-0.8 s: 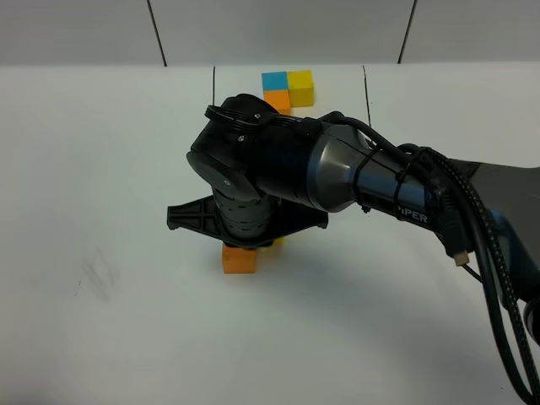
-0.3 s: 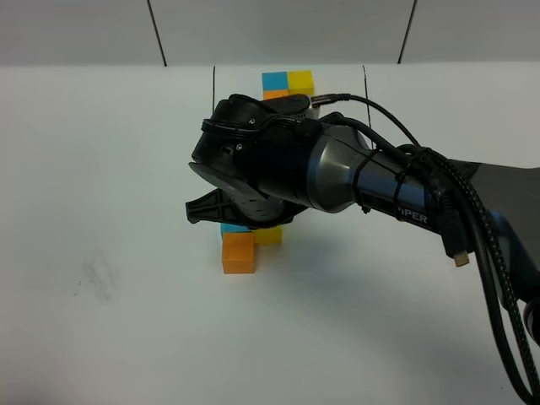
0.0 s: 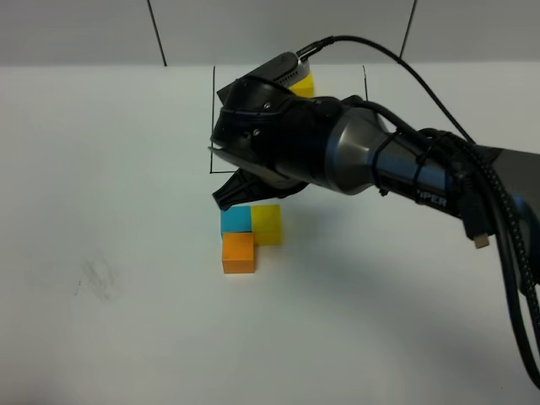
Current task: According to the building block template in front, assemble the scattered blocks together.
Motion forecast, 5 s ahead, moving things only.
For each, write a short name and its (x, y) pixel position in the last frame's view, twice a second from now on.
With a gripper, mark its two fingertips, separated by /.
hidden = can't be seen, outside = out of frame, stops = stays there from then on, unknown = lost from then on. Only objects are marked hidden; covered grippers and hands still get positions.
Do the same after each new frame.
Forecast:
black robot gripper: (256, 186)/(278, 170) (338, 153)/(360, 136) (428, 153)/(451, 135) outside outside outside outside outside outside outside outside

